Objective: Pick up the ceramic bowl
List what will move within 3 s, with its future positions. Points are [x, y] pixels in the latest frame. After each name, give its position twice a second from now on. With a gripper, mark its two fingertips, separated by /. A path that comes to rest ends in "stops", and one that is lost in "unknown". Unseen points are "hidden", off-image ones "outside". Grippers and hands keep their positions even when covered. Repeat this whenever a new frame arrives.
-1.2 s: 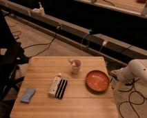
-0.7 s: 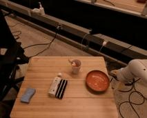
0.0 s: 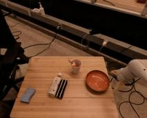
orange ceramic bowl: [98, 81] [98, 81] [98, 81] [98, 81] [97, 80] [96, 78] [96, 77]
robot's right gripper: [115, 90]/[112, 74] [115, 90]/[112, 74] [115, 90]/[111, 74] [111, 96]/[103, 80] [105, 97]/[97, 83] [101, 90]/[98, 85] [101, 84]/[101, 83]

